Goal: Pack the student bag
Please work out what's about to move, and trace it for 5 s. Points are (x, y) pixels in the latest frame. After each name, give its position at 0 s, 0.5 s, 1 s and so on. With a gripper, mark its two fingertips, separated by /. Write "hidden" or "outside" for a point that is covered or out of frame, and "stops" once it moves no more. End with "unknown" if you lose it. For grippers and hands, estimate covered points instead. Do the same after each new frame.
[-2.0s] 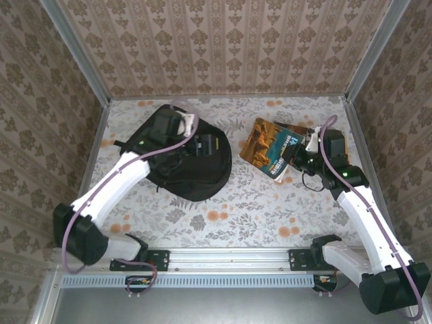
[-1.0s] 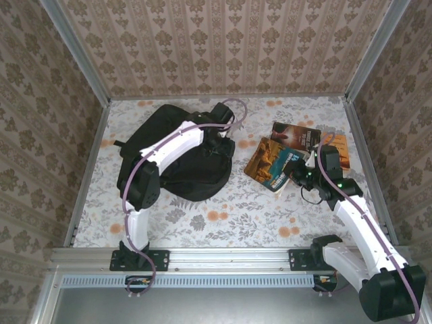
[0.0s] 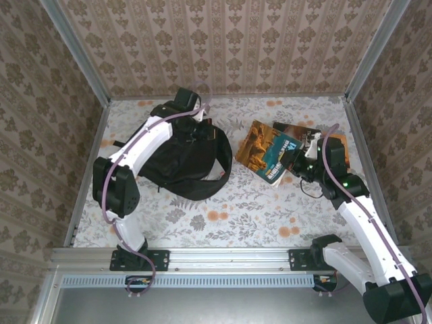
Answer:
teal and gold book: (268, 153) (255, 152) (242, 151) (233, 153) (228, 157) (215, 154) (206, 148) (184, 150) (176, 147) stops
robot's left gripper: (213, 137)/(213, 137) (211, 133)/(211, 133) (201, 138)/(215, 136) (199, 152)/(209, 153) (192, 132)/(193, 132) (191, 133)/(192, 133) (191, 133)/(191, 133) (189, 131)/(189, 131) (181, 126)/(181, 126) (180, 125)/(180, 125) (187, 137)/(195, 135)
robot's right gripper: (280, 157)/(281, 158) (261, 154)/(262, 156) (248, 155)/(249, 157) (246, 154)/(247, 156) (246, 161)/(246, 162) (229, 154)/(230, 156) (217, 147)/(218, 149) (192, 145)/(193, 146) (182, 140)/(191, 151) (199, 132)/(214, 139) (264, 127)/(281, 135)

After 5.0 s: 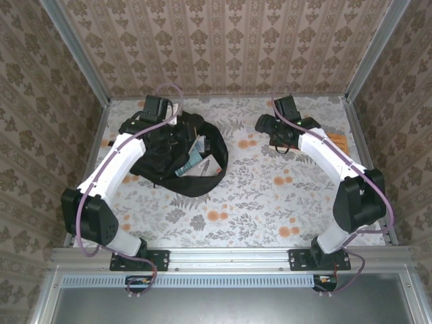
dark Three Days to See book: (295, 139) (295, 139) (295, 139) (292, 136) (289, 133) (274, 149) (263, 177) (261, 191) (260, 196) stops
robot's left gripper: (187, 136)/(194, 135) (192, 142)/(207, 142) (188, 138)/(204, 139) (187, 138)/(203, 139) (188, 139)/(204, 140) (187, 139)/(202, 140) (193, 141)/(208, 143) (226, 157)/(241, 162) (243, 172)/(259, 174) (253, 173)/(267, 170) (261, 168)/(268, 165)
robot's right gripper: (261, 126)/(278, 134) (296, 137)/(304, 151) (307, 143)/(309, 158) (308, 146)/(309, 152) (308, 142)/(308, 143) (294, 150)/(294, 150) (287, 179)/(288, 179) (283, 181)/(283, 181) (283, 187)/(283, 187) (284, 190)/(284, 190) (287, 190)/(287, 190)

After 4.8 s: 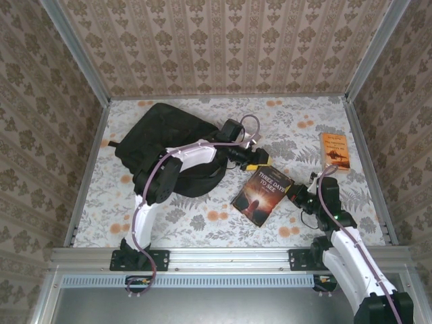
dark Three Days to See book: (262, 195) (263, 196) (256, 173) (248, 151) (242, 132) (238, 119) (233, 113) (231, 113) (246, 122) (263, 145) (267, 161)
robot's left gripper: (261, 168)/(270, 165) (264, 170)/(269, 167) (267, 172)/(268, 172) (243, 133)/(244, 133) (221, 113)/(222, 112) (217, 105)/(218, 104) (209, 107)/(209, 106) (208, 109)/(208, 108) (203, 123)/(210, 116) (207, 145)/(223, 147) (211, 152)/(226, 157)
robot's right gripper: (286, 189)/(286, 190) (287, 191)/(288, 191) (287, 189)/(288, 190) (282, 166)/(293, 179) (257, 150)/(260, 167) (250, 131)/(248, 146) (249, 121)/(248, 128) (248, 123)/(247, 127) (257, 127)/(257, 128) (276, 151)/(277, 153) (277, 165)/(278, 166)

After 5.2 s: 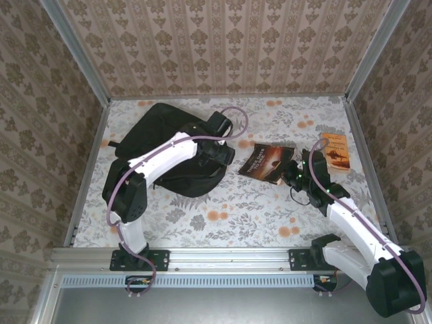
dark Three Days to See book: (267, 163) (266, 164) (257, 161) (235, 153) (215, 147) (198, 147) (190, 147) (183, 144) stops
robot's left gripper: (212, 152)/(228, 158) (221, 153)/(222, 153) (215, 138)/(215, 138) (205, 132)/(205, 132) (197, 124)/(197, 124) (190, 116)/(190, 116) (188, 110)/(188, 110) (195, 107)/(195, 107) (193, 104)/(193, 104) (191, 103)/(191, 103) (204, 115)/(204, 115)
robot's right gripper: (277, 167)/(278, 169) (277, 170)/(279, 171) (276, 166)/(278, 167) (253, 151)/(253, 153) (225, 149)/(226, 151) (206, 146)/(207, 147) (201, 150)/(203, 152) (189, 142)/(190, 143) (185, 140)/(195, 150) (195, 138)/(208, 148) (240, 135)/(254, 143)

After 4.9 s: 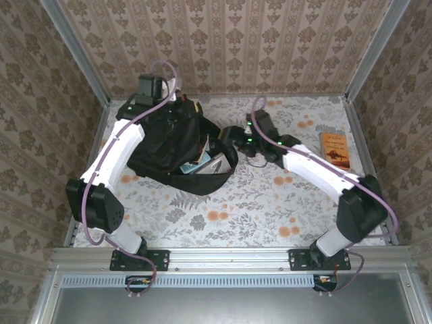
orange paperback book: (335, 151) (335, 151) (335, 151) (337, 152) (341, 154) (340, 155) (307, 162) (294, 167) (287, 170) stops
robot's left gripper: (197, 109)/(197, 109) (209, 136)/(219, 134) (215, 135)/(226, 135) (216, 134)/(228, 134) (216, 134)/(228, 134) (216, 134)/(227, 133) (223, 142)/(234, 141) (257, 151)/(269, 152) (269, 164)/(279, 165) (273, 169)/(281, 170) (274, 172)/(279, 173)
robot's right gripper: (222, 137)/(236, 144) (287, 137)/(303, 147) (315, 143)/(333, 149) (322, 155)/(337, 161) (326, 154)/(332, 158) (325, 153)/(326, 153) (293, 161)/(293, 162) (283, 165)/(283, 165) stops

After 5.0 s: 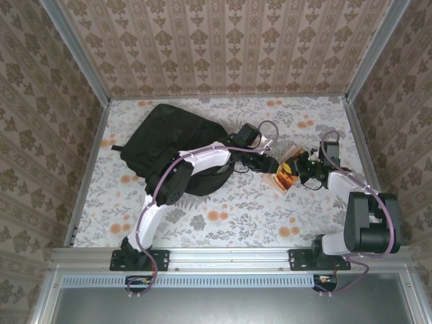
orange paperback book: (286, 169) (287, 169) (282, 158) (283, 159) (283, 154) (283, 146) (281, 138) (278, 132) (274, 132) (258, 133) (241, 135)
robot's left gripper: (274, 172)/(279, 173) (276, 172)/(276, 172) (275, 158)/(275, 158) (277, 157)/(277, 157) (274, 158)/(275, 156) (258, 160)/(266, 152) (261, 147)/(269, 137) (270, 136)/(274, 127) (270, 131)/(271, 129) (237, 121)/(240, 122) (229, 139)/(230, 143)
robot's right gripper: (283, 164)/(283, 164) (282, 159)/(286, 170) (298, 164)/(305, 185) (292, 162)/(293, 177) (293, 161)/(292, 164) (295, 156)/(295, 159) (292, 144)/(292, 147) (289, 138)/(289, 141) (287, 138)/(287, 141) (280, 136)/(286, 146) (269, 130)/(273, 145)

